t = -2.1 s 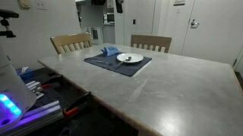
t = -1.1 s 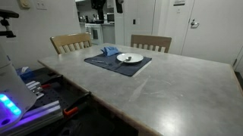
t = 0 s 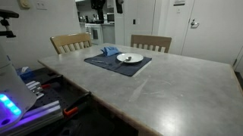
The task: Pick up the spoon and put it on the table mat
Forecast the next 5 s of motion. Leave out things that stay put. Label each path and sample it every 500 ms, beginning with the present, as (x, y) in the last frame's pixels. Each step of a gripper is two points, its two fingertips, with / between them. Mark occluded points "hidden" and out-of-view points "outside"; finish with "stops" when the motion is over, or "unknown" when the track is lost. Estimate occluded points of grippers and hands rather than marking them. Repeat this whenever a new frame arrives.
gripper: (122, 13)/(104, 20) (131, 19)/(112, 24) (140, 28)/(121, 32) (140, 29)/(123, 33) (139, 20)/(124, 26) (133, 28)/(119, 32) (132, 29)/(119, 33) (131, 30)/(118, 34) (129, 36)/(116, 39) (128, 44)/(115, 47) (128, 49)/(115, 51)

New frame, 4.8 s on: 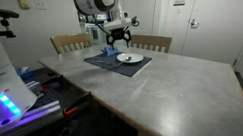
gripper: (127, 47)/(114, 50) (129, 51)/(116, 53) (130, 53)/(118, 55) (130, 56)/(118, 58) (133, 58)/(121, 59) (134, 58)/(122, 59) (133, 59)/(122, 60) (132, 60)/(123, 60) (131, 60)/(123, 61) (126, 61)/(125, 61) (126, 61)/(125, 61)

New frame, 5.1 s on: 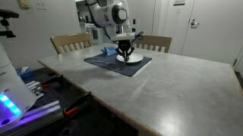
metal spoon: (125, 63) (126, 56) (120, 47) (113, 44) (105, 45) (103, 48) (104, 51) (104, 54) (104, 57) (104, 57) (104, 59)
gripper: (126, 61)/(126, 61) (127, 55)/(126, 55) (121, 47)/(121, 48) (113, 43)/(112, 43) (104, 43)/(103, 43) (104, 47)/(103, 47) (103, 52)/(102, 52) (104, 56)/(103, 56) (104, 58)/(103, 58) stops

